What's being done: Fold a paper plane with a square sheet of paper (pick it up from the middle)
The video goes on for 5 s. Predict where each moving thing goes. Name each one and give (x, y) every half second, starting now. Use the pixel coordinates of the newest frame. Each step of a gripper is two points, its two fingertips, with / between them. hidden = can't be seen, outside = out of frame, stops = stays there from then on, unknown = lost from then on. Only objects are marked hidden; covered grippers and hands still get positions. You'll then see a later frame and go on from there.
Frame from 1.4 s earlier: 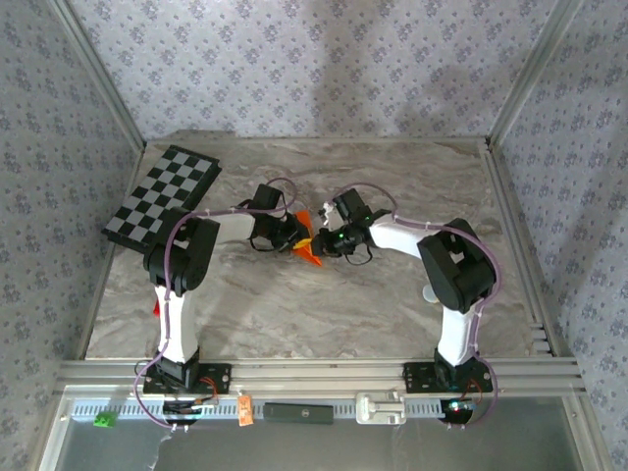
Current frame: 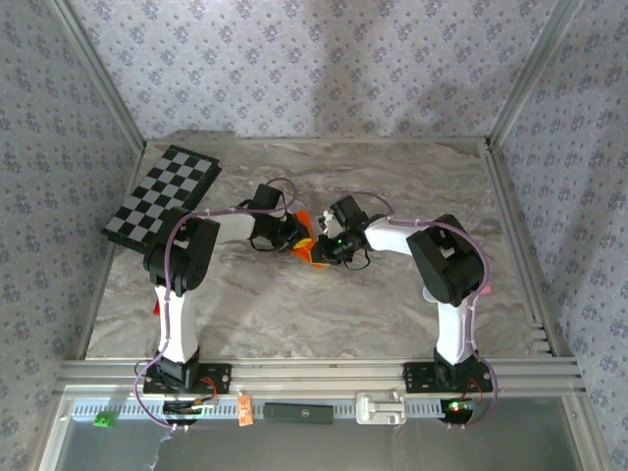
robot's left gripper: (308, 242)/(310, 240) (308, 241)/(311, 238) (307, 232)/(310, 230) (307, 236)/(309, 233) (307, 235)/(310, 233) (307, 230)/(310, 228) (308, 245)/(310, 244) (299, 236)/(301, 235) (268, 219)/(270, 218) (284, 214)/(286, 213) (301, 235)/(302, 235)
robot's right gripper: (312, 260)/(315, 261) (313, 262)/(316, 262) (316, 264)/(319, 264) (317, 254)/(320, 255) (313, 247)/(315, 248) (317, 253)/(319, 253) stops

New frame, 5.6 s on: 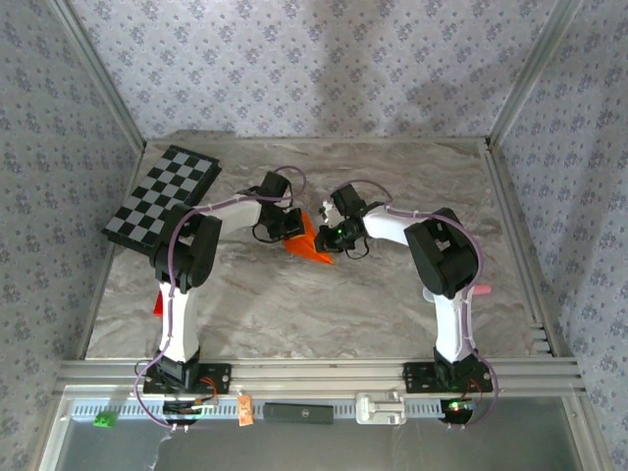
orange folded paper: (305, 237) (306, 239) (306, 239) (306, 239) (305, 239) (303, 238) (300, 236) (296, 214) (293, 207) stops
robot's left gripper: (301, 235)/(301, 235) (302, 236)/(302, 236) (302, 236)/(302, 236) (303, 236)/(303, 236) (298, 232)/(306, 228) (262, 233)/(275, 220) (257, 238)/(271, 221) (270, 222)/(280, 203) (287, 208)/(293, 195) (289, 202)/(295, 190) (291, 194)/(294, 188)
robot's right gripper: (317, 250)/(319, 250) (326, 259)/(327, 259) (328, 262)/(330, 262) (326, 260)/(328, 260) (327, 250)/(334, 250) (312, 232)/(322, 232) (307, 238)/(309, 238) (302, 205)/(303, 205) (300, 198)/(301, 199) stops

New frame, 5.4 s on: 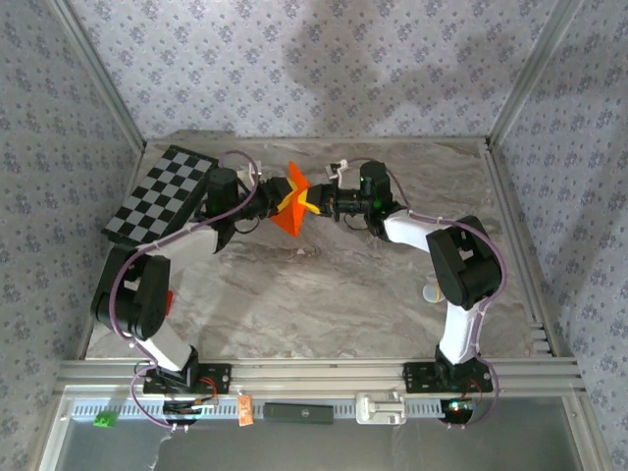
orange folded paper: (291, 200) (292, 200) (293, 200) (290, 206) (285, 214) (281, 222) hidden (289, 225) (290, 224) (287, 225) (291, 228)
robot's left gripper: (293, 194)/(296, 187) (296, 193)/(298, 187) (296, 190)/(297, 188) (285, 194)/(286, 193) (276, 196)/(277, 196) (276, 214)/(277, 215) (289, 221)/(294, 224) (311, 236)/(322, 238) (285, 235)/(291, 233) (274, 231)/(277, 230) (278, 234)/(279, 233)
robot's right gripper: (299, 199)/(300, 200) (299, 198)/(299, 200) (302, 198)/(303, 201) (327, 194)/(334, 201) (362, 209)/(379, 215) (381, 215)/(398, 222) (382, 217)/(399, 225) (383, 217)/(399, 226) (380, 219)/(395, 228) (377, 221)/(392, 230) (361, 225)/(376, 233)

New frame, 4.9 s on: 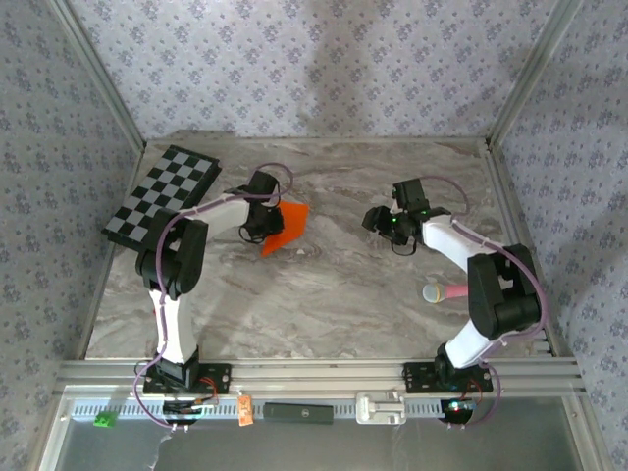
orange folded paper: (285, 226) (314, 238) (319, 241) (320, 241) (321, 240) (321, 239) (321, 238) stops
robot's left gripper: (274, 232)/(276, 232) (305, 246)/(306, 246) (312, 246)/(313, 246) (309, 242)/(313, 242) (306, 250)/(307, 250) (304, 252)/(304, 251) stops
robot's right gripper: (367, 224)/(381, 232) (347, 234)/(357, 239) (327, 249)/(329, 250) (325, 249)/(327, 250) (325, 249)/(327, 250) (333, 231)/(345, 239) (333, 244)/(340, 251) (327, 243)/(332, 249) (324, 240)/(329, 245) (326, 244)/(334, 249) (323, 243)/(327, 247)

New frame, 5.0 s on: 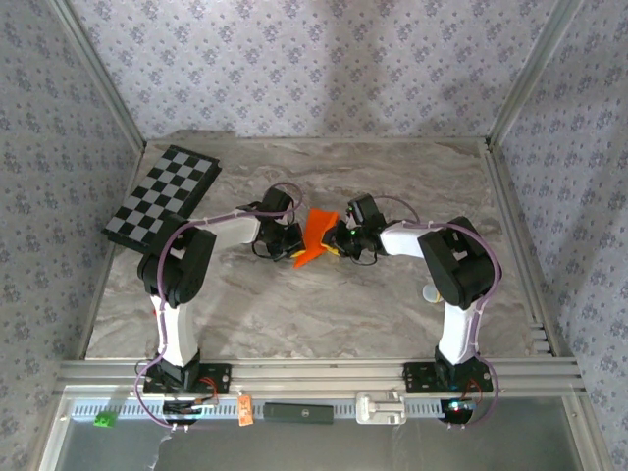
orange folded paper: (317, 235) (317, 235) (318, 235) (320, 233) (324, 231) (331, 230) (338, 229) (346, 233) (349, 236) stops
robot's left gripper: (302, 252)/(302, 252) (302, 252)/(302, 252) (302, 251)/(302, 251) (301, 252)/(303, 250) (295, 240)/(314, 237) (316, 245)/(330, 257) (323, 249)/(330, 260) (326, 251)/(329, 256) (327, 252)/(329, 255) (327, 254)/(329, 258) (329, 249)/(335, 258)
robot's right gripper: (323, 243)/(327, 247) (323, 244)/(330, 249) (322, 244)/(325, 247) (323, 244)/(324, 244) (331, 234)/(332, 235) (341, 236)/(341, 236) (343, 237)/(343, 238) (342, 239)/(343, 241) (346, 239)/(353, 247) (346, 246)/(350, 252) (348, 248)/(348, 249)

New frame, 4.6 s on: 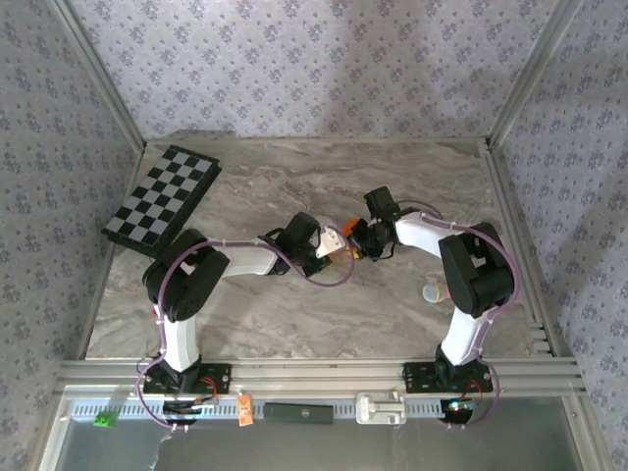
robot's right gripper: (346, 247)/(349, 251) (348, 249)/(348, 249) (348, 250)/(348, 250) (348, 249)/(349, 249) (348, 249)/(348, 249) (348, 237)/(360, 249) (365, 216)/(380, 229) (367, 222)/(382, 235) (362, 226)/(375, 237) (358, 235)/(372, 243) (347, 237)/(361, 242)

